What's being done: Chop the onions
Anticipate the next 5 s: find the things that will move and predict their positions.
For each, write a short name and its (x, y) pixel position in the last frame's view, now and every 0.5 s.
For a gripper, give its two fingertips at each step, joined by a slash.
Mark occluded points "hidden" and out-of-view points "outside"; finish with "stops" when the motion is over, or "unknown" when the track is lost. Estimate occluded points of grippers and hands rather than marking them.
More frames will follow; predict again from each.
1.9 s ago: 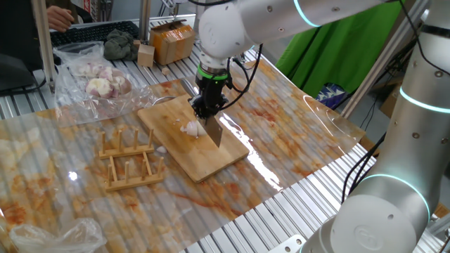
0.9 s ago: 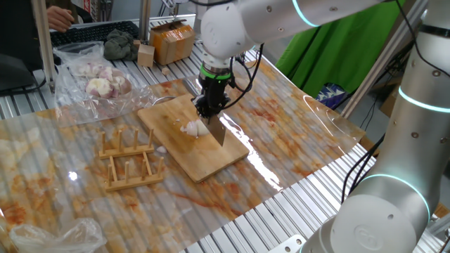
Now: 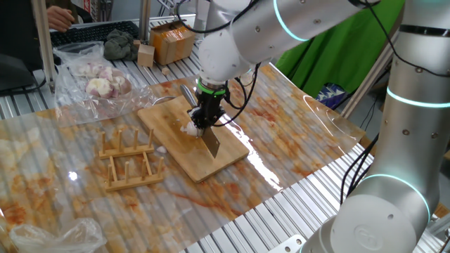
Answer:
steel cleaver knife: (203, 129) (205, 126) (207, 124) (213, 120) (214, 118) (212, 118) (212, 118) (209, 121) (208, 124) (207, 127) (206, 129)
gripper: (202, 133)/(202, 133) (202, 133)/(202, 133) (205, 128)/(205, 127) (211, 122)/(211, 122) (211, 122)/(212, 122) (210, 123)/(210, 123) (210, 123)/(210, 123) (209, 123)/(209, 123) (205, 128)/(206, 128) (205, 130)/(205, 130) (204, 132)/(204, 132)

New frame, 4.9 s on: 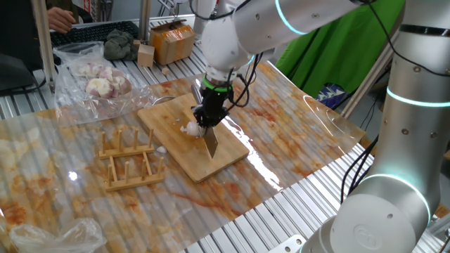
steel cleaver knife: (206, 129) (206, 129) (207, 122) (209, 118) (212, 117) (212, 117) (212, 122) (211, 125) stops
gripper: (204, 132)/(204, 132) (202, 133)/(203, 133) (203, 130)/(203, 130) (208, 123)/(208, 123) (211, 122)/(211, 122) (211, 122)/(211, 122) (210, 127)/(210, 127) (210, 129)/(210, 129) stops

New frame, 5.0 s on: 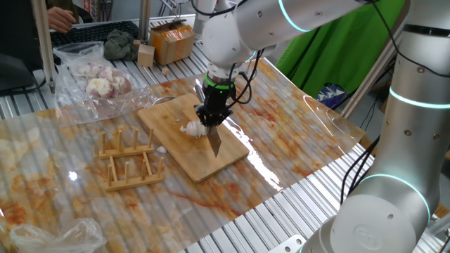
steel cleaver knife: (210, 127) (211, 124) (212, 121) (215, 119) (217, 120) (215, 123) (213, 126) stops
gripper: (208, 132)/(209, 132) (209, 129)/(209, 129) (211, 127)/(211, 127) (213, 125)/(213, 125) (215, 125)/(215, 125) (213, 127)/(214, 127) (212, 131)/(212, 131) stops

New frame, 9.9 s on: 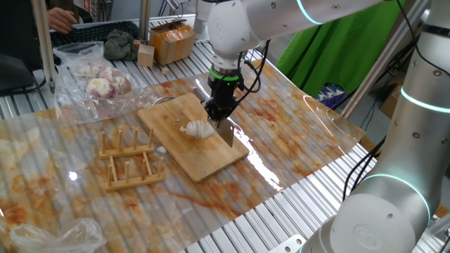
steel cleaver knife: (219, 121) (218, 125) (217, 128) (216, 132) (219, 119) (209, 111) (193, 110) (176, 109) (173, 112) stops
gripper: (217, 126)/(217, 126) (216, 130)/(216, 130) (215, 138)/(215, 138) (214, 133)/(214, 133) (216, 122)/(217, 122) (203, 114)/(203, 114) (184, 112)/(185, 112) (171, 116)/(171, 116) stops

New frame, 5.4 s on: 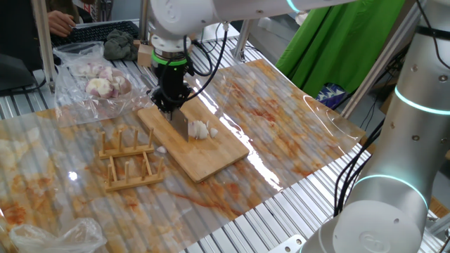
steel cleaver knife: (172, 114) (171, 112) (170, 112) (171, 115) (171, 116) (167, 118) (161, 121) (157, 124) (149, 131) (149, 138) (146, 143)
gripper: (169, 119)/(170, 119) (170, 119)/(170, 119) (170, 119)/(170, 119) (169, 119)/(170, 119) (169, 119)/(169, 119) (169, 120)/(169, 120) (161, 124)/(161, 124) (151, 128)/(151, 128) (145, 134)/(145, 134) (146, 141)/(147, 141) (144, 147)/(145, 147)

